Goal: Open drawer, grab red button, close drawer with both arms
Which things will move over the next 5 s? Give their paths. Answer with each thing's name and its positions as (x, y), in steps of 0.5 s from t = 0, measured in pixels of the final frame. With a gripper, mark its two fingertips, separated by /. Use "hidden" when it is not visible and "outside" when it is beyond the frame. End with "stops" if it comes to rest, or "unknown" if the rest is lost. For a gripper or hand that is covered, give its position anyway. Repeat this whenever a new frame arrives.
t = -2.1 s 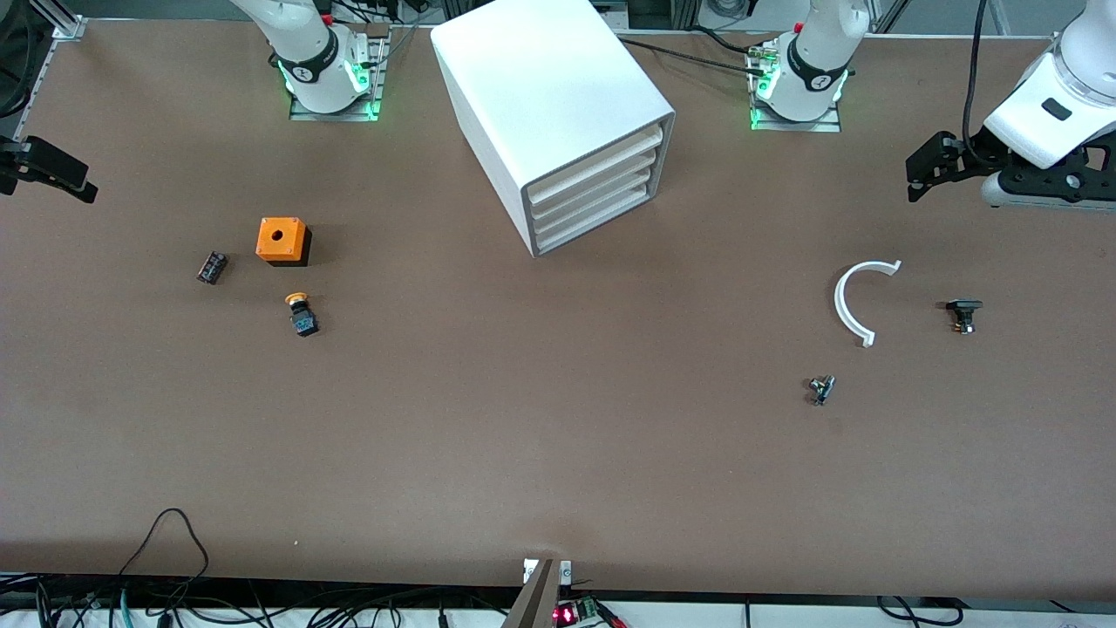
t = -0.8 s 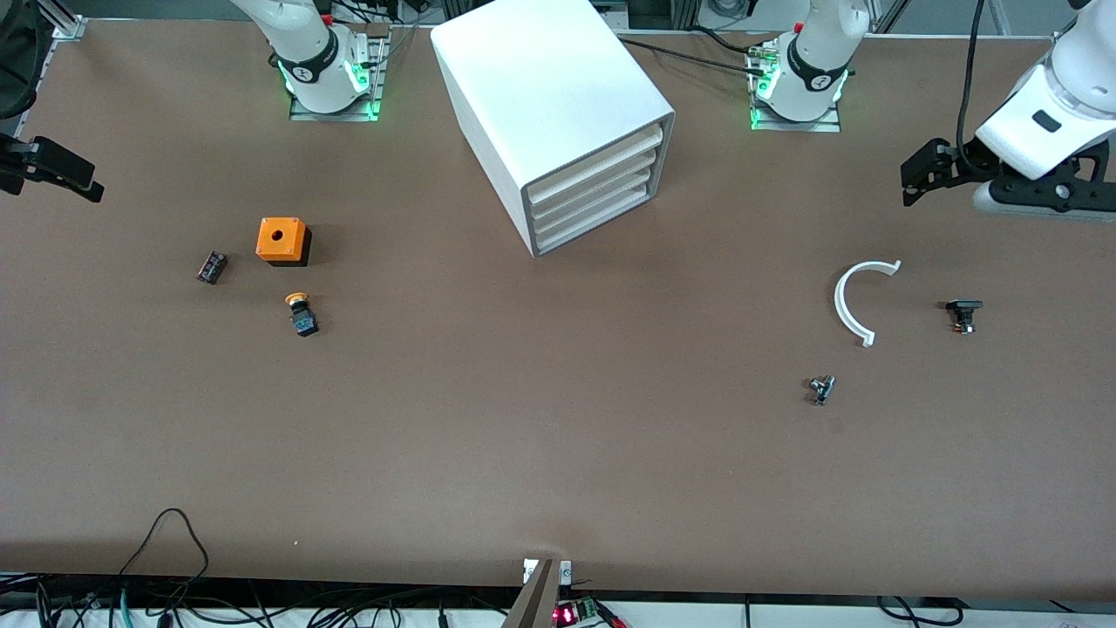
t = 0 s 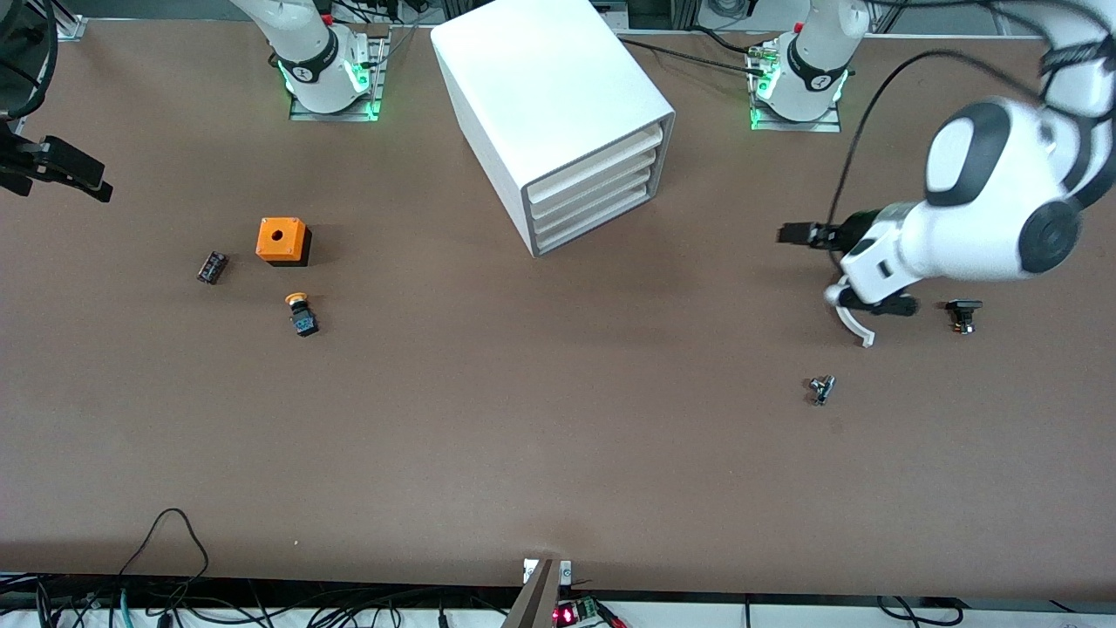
white drawer: (570, 143) (570, 143) (570, 143) (571, 144) (593, 181) (612, 212) (616, 219) stops
robot's left gripper: (782, 235)/(830, 243) (673, 218)/(699, 223) (619, 180)/(641, 190) (612, 168)/(622, 173) (643, 227)/(648, 229) (673, 280)/(693, 287) (823, 286)/(859, 304) (942, 215)/(1007, 222) stops
robot's right gripper: (31, 189)/(106, 195) (31, 189)/(106, 195) (30, 189)/(105, 195) (30, 189)/(105, 195) (42, 197)/(116, 203) (107, 219)/(173, 217) (218, 271)/(280, 260) (354, 270)/(410, 245) (504, 244)/(548, 205) (558, 260)/(586, 211) (592, 247)/(606, 197)

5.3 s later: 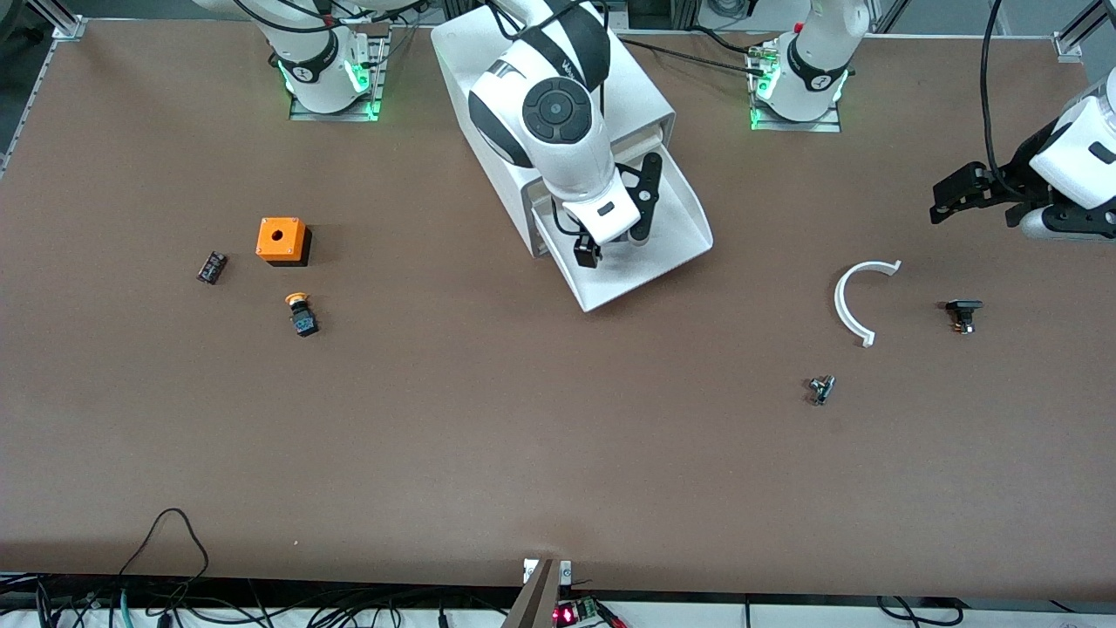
white drawer: (619, 223) (619, 223) (619, 223) (619, 223) (619, 223) (619, 223) (619, 223) (619, 223) (619, 223) (619, 223) (601, 193)
red push button: hidden hidden (610, 230) (610, 230) (610, 230) (609, 233) (606, 240) (566, 270) hidden (394, 304) (382, 301)
robot's left gripper: (935, 217)/(1005, 220) (936, 217)/(1006, 220) (936, 217)/(1006, 220) (936, 217)/(1006, 220) (936, 218)/(1005, 221) (936, 218)/(1005, 221) (937, 221)/(1007, 224) (899, 256)/(965, 258) (759, 318)/(811, 305) (681, 337)/(724, 319) (624, 266)/(670, 258)
robot's right gripper: (595, 258)/(606, 207) (611, 263)/(614, 214) (618, 252)/(616, 205) (616, 254)/(613, 207) (617, 248)/(614, 214) (616, 240)/(615, 224) (622, 244)/(621, 227) (580, 282)/(584, 264) (468, 337)/(480, 320) (410, 335)/(427, 326) (360, 309)/(377, 305)

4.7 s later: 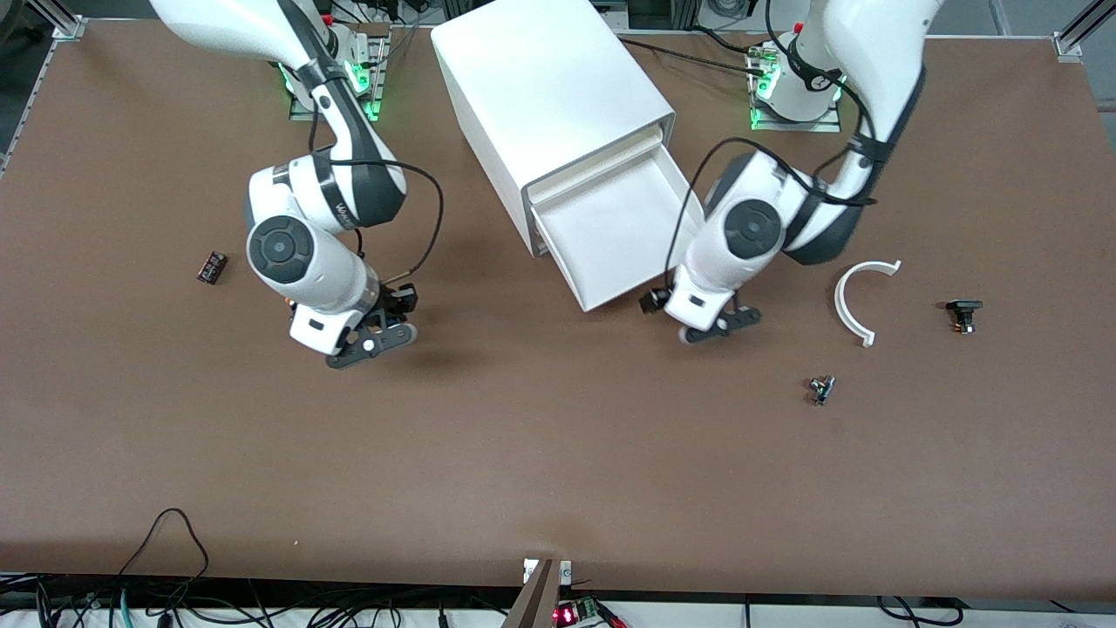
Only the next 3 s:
white drawer: (619, 223) (587, 170) (570, 143) stops
red push button: (394, 304) (373, 299) (366, 306) (366, 319) stops
robot's left gripper: (653, 309)/(698, 295) (608, 236)/(654, 232) (595, 214)/(641, 212) (695, 293)/(744, 284) (855, 243)/(922, 252) (965, 200)/(1039, 219) (966, 198)/(1040, 218)
robot's right gripper: (383, 324)/(401, 318) (352, 305)/(369, 303) (348, 309)/(366, 309) (329, 306)/(374, 305) (283, 294)/(342, 295) (176, 275)/(244, 285) (50, 237)/(122, 251)

